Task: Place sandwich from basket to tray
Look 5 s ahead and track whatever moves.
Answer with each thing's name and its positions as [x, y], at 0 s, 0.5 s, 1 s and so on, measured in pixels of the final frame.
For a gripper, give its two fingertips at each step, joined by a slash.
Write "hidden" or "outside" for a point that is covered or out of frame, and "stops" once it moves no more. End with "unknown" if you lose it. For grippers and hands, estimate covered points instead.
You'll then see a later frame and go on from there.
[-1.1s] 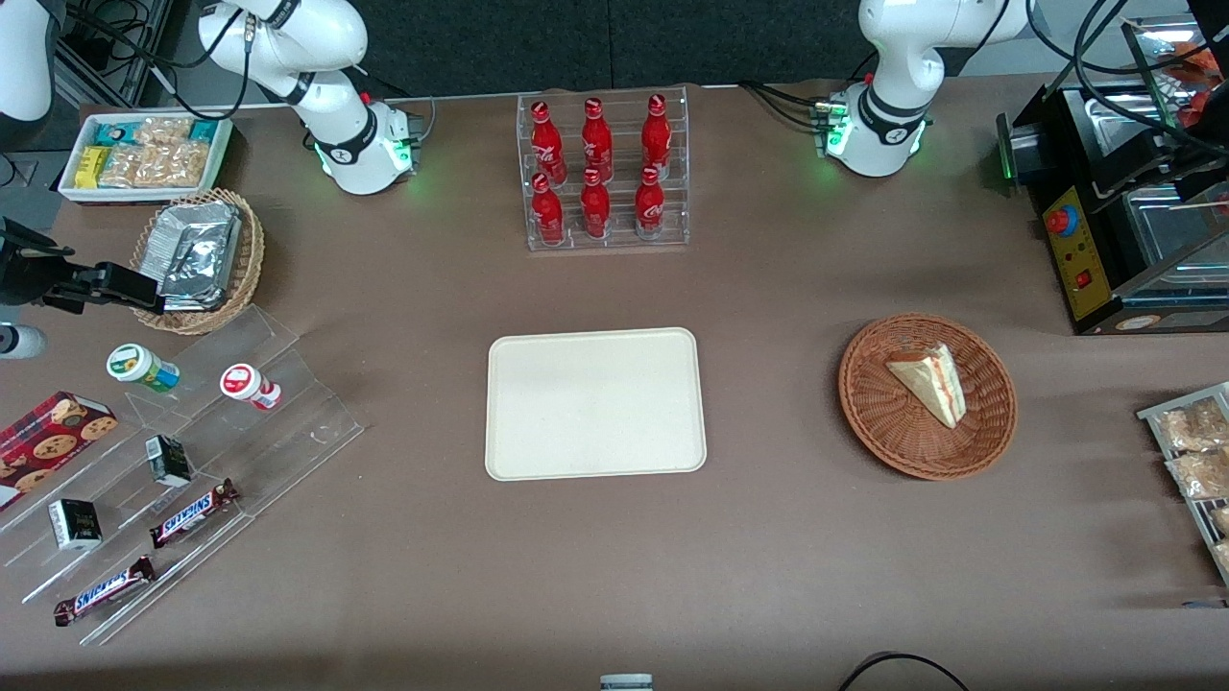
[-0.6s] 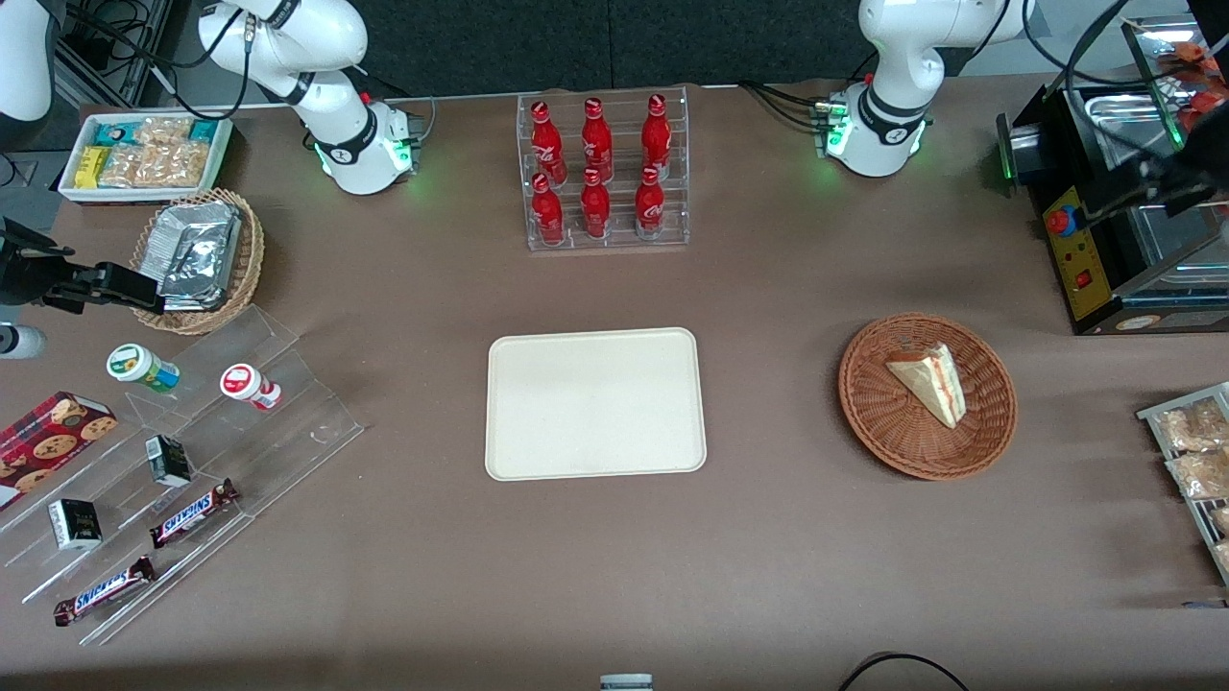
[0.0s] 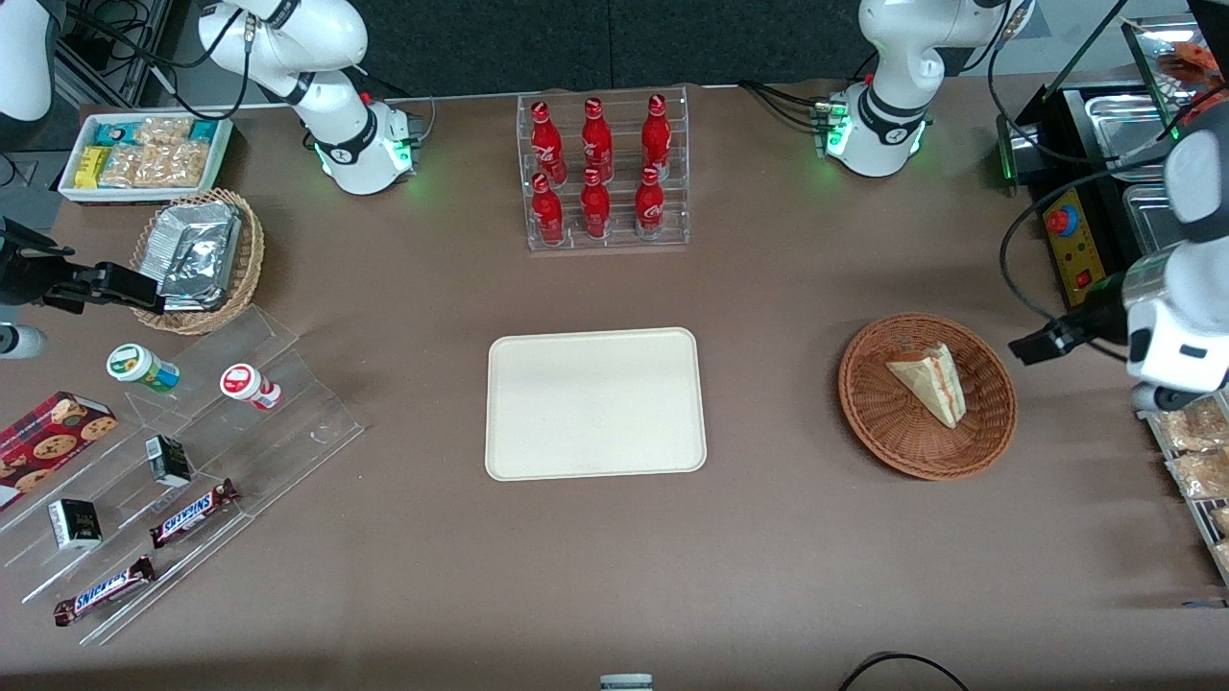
triangular sandwich: [931, 382] [931, 382] [931, 382] [932, 385] [933, 389] [934, 383] [895, 377] [760, 393] [672, 405] [653, 403] [634, 401]
gripper: [1018, 347]/[1076, 313] [974, 389]/[1011, 344] [936, 387]/[969, 347] [928, 383]/[960, 345] [923, 381]/[947, 352] [938, 369]/[947, 358] [897, 347]/[905, 341] [739, 350]/[748, 347] [663, 379]/[671, 376] [630, 384]/[638, 382] [627, 384]/[641, 381]

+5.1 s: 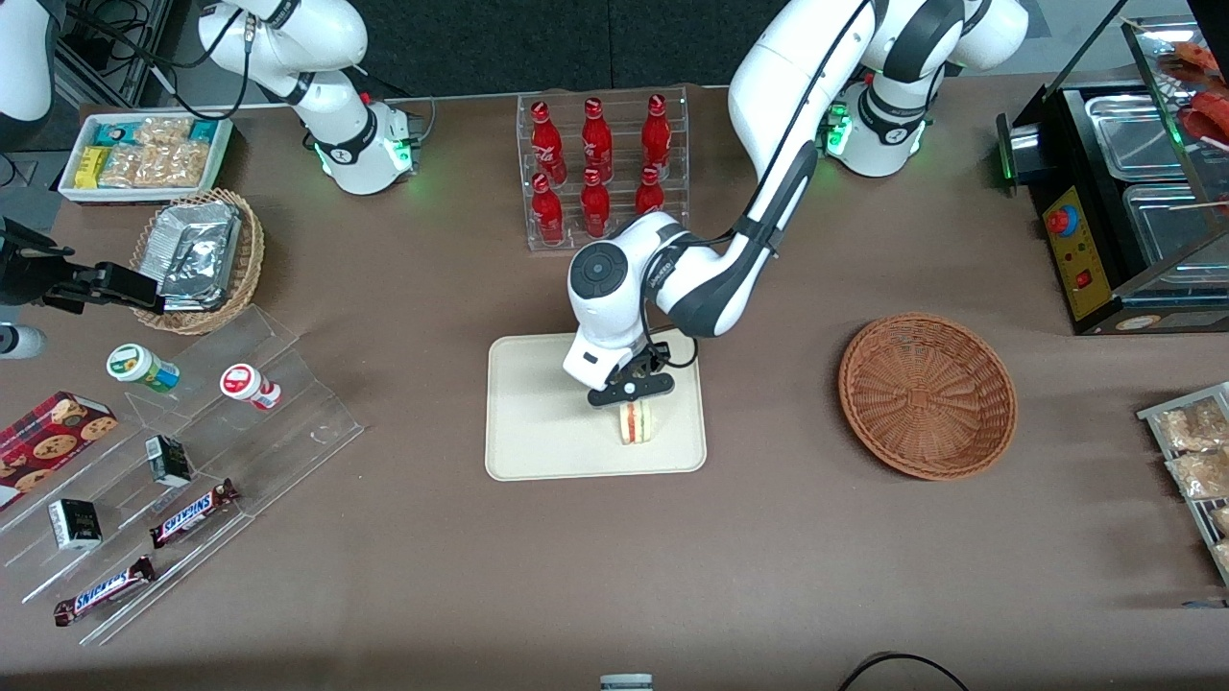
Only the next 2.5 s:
gripper: [624, 385]/[643, 380] [605, 387]/[659, 372] [713, 362]/[774, 331] [905, 308]/[979, 280] [1034, 252]/[1115, 241] unknown

